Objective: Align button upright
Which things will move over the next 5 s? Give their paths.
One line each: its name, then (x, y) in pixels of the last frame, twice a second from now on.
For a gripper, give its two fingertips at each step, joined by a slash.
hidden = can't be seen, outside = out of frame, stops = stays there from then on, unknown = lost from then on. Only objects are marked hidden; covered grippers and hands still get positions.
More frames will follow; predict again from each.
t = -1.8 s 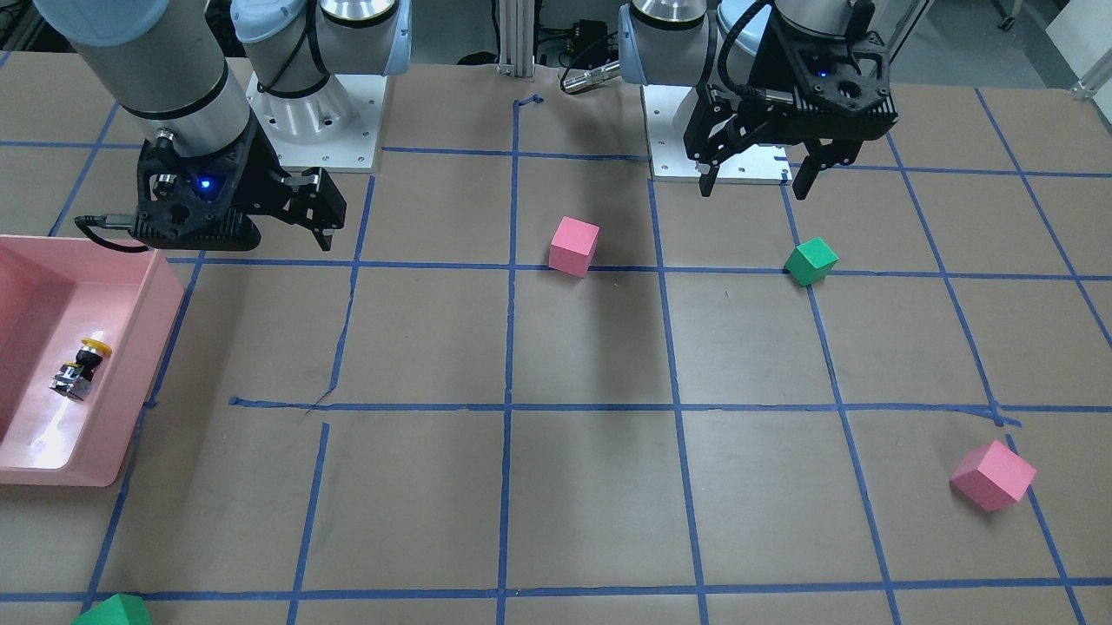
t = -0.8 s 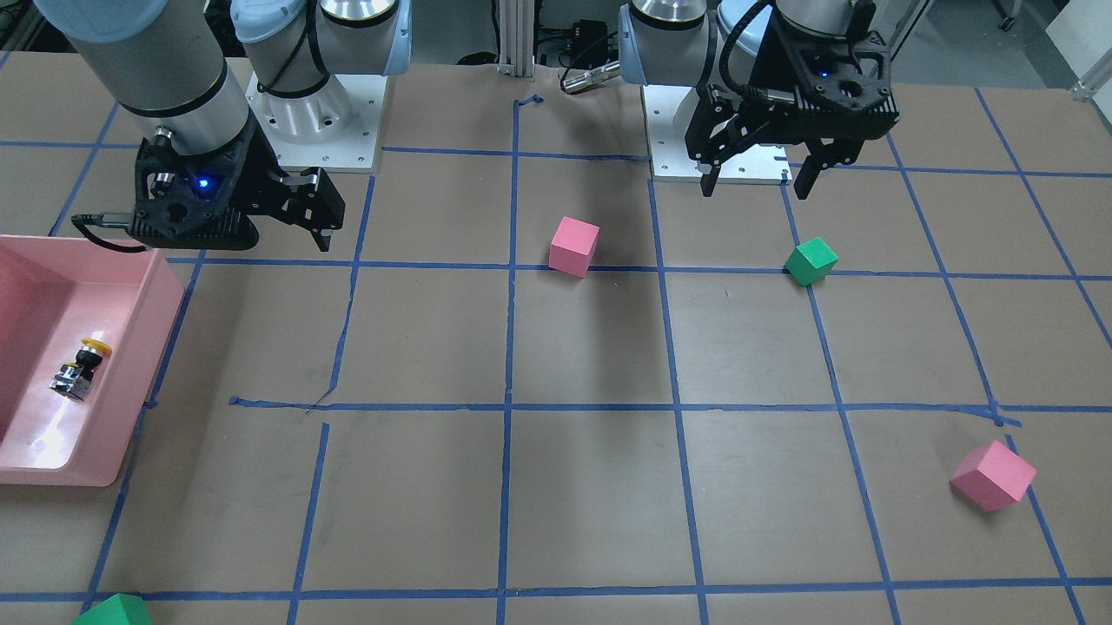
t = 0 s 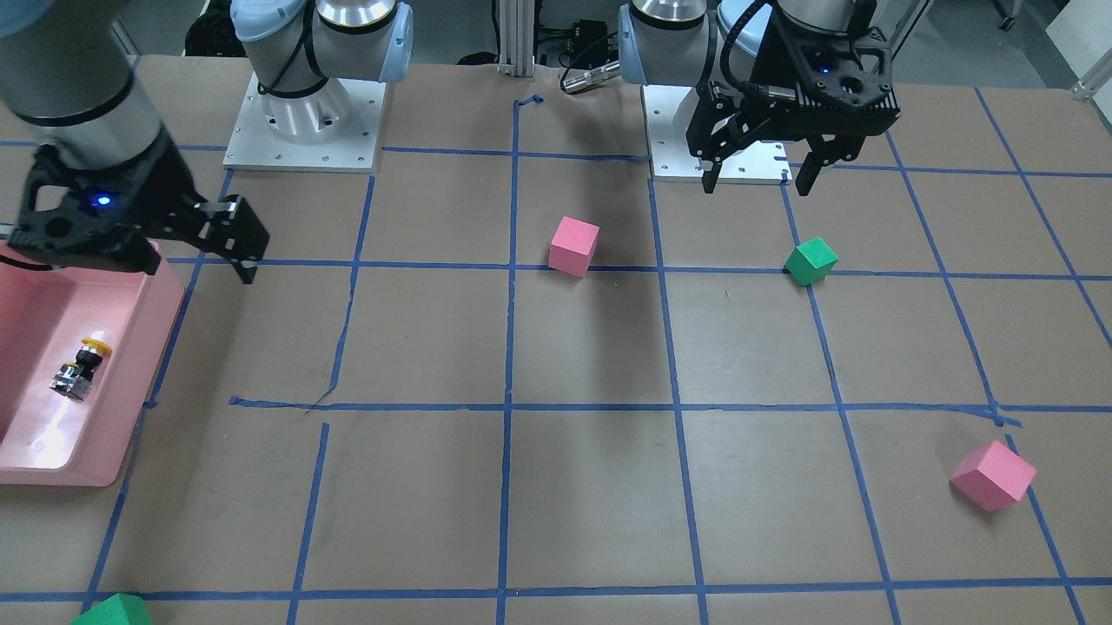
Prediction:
yellow-capped push button: (80, 368) (80, 368) (80, 368) (80, 368) (80, 368) (79, 368) (51, 355) (23, 342) (114, 365) (296, 414) (478, 463)
robot's right gripper: (248, 275)/(160, 267) (80, 278)/outside (8, 303)/outside (63, 328)/outside (81, 352)/(20, 344) (84, 363)/(34, 356) (59, 354)/(32, 350) (9, 312)/outside (109, 345)/(75, 340) (325, 421)/(294, 415) (491, 435)/(453, 431)

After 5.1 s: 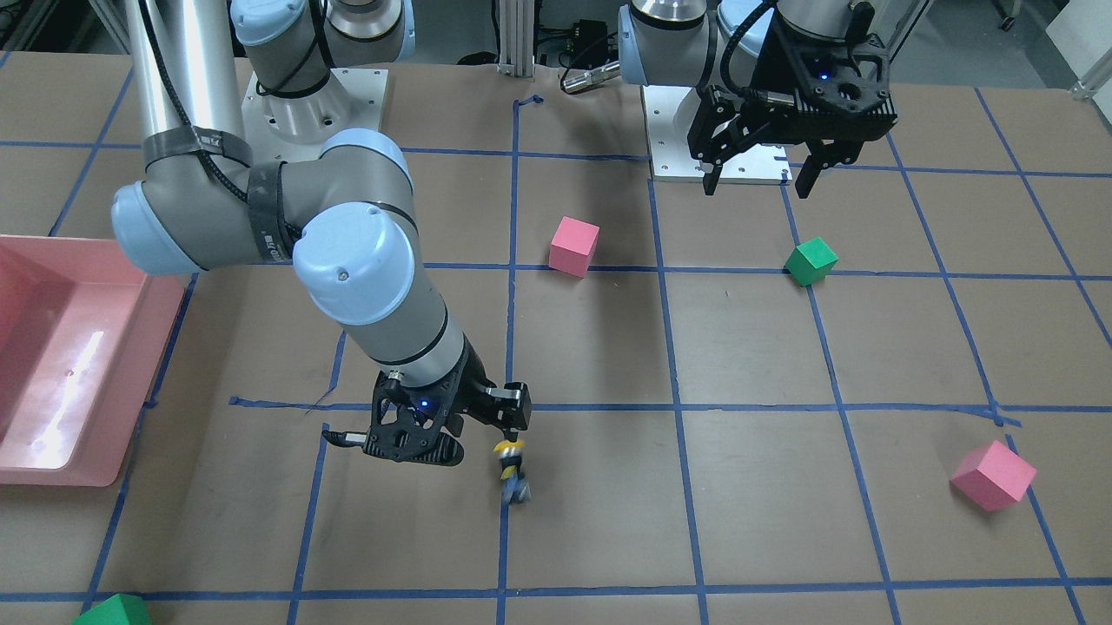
yellow-capped push button: (513, 472) (546, 441) stops
robot's left gripper: (793, 196)/(710, 194) (794, 202)/(710, 200) (780, 248)/(700, 247) (742, 283)/(669, 285) (684, 295)/(614, 300) (627, 336)/(559, 340) (586, 380)/(521, 382) (579, 386)/(516, 389) (576, 356)/(514, 352) (569, 360)/(510, 357) (558, 393)/(498, 390)
robot's right gripper: (503, 432)/(459, 427) (394, 414)/(321, 402) (227, 390)/(142, 384) (143, 341)/(52, 336) (146, 286)/(50, 281) (156, 248)/(65, 235) (228, 200)/(142, 192) (289, 205)/(205, 200) (294, 213)/(213, 209) (302, 217)/(222, 212) (312, 211)/(230, 209)

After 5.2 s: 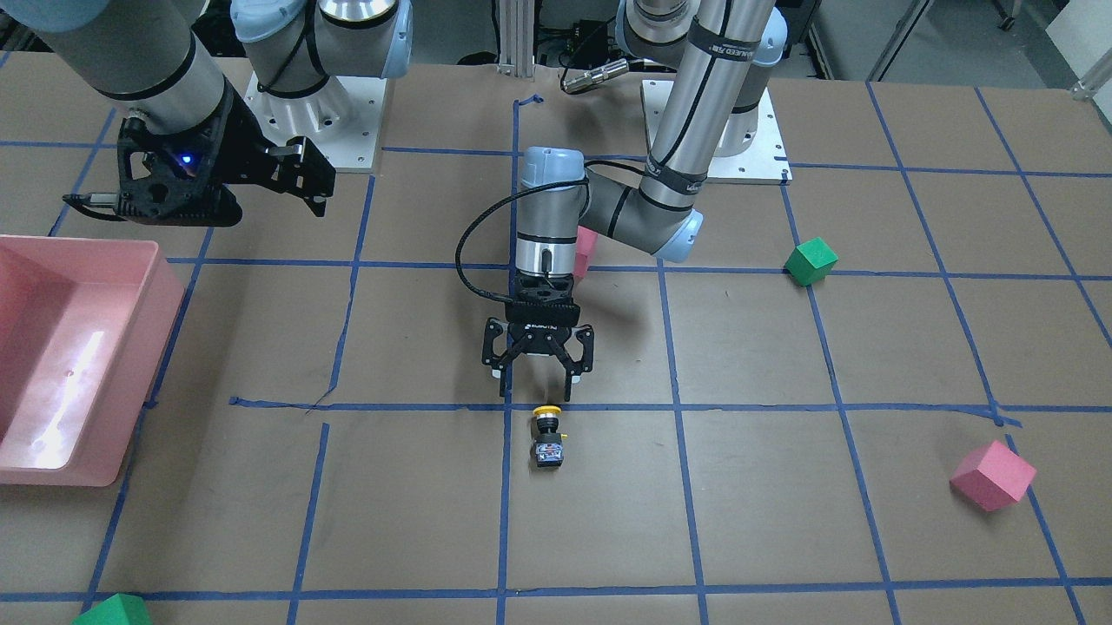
yellow-capped push button: (549, 437) (549, 437) (549, 437) (555, 439) (562, 441) (567, 442) (551, 422) (535, 403) (521, 394) (508, 392) (507, 394)
robot's left gripper: (565, 402)/(507, 399) (575, 414)/(519, 410) (570, 418)/(524, 415) (564, 421)/(531, 418) (565, 426)/(537, 425) (579, 420)/(549, 422) (565, 376)/(535, 383) (531, 366)/(508, 381) (513, 371)/(496, 390) (512, 375)/(495, 394) (523, 366)/(489, 402)

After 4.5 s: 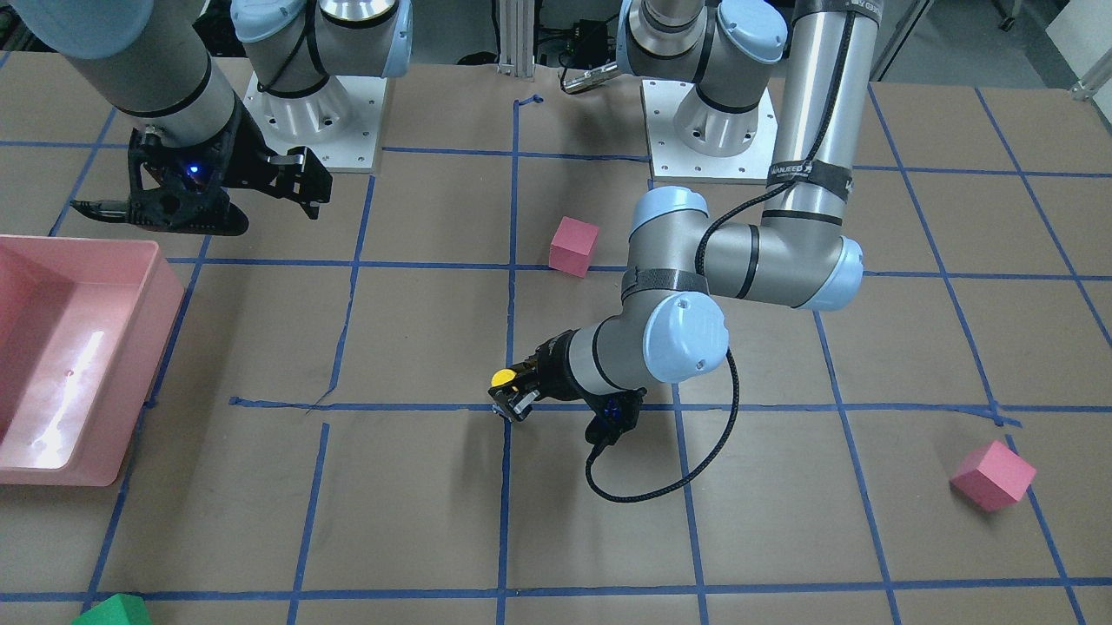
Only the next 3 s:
robot's left gripper: (512, 375)/(495, 394) (525, 364)/(488, 404) (561, 344)/(509, 378) (644, 251)/(570, 264) (722, 217)/(637, 202) (777, 242)/(689, 229) (777, 240)/(691, 232)
robot's right gripper: (313, 211)/(231, 206) (313, 212)/(231, 207) (304, 215)/(220, 211) (298, 271)/(211, 268) (293, 296)/(205, 293) stops

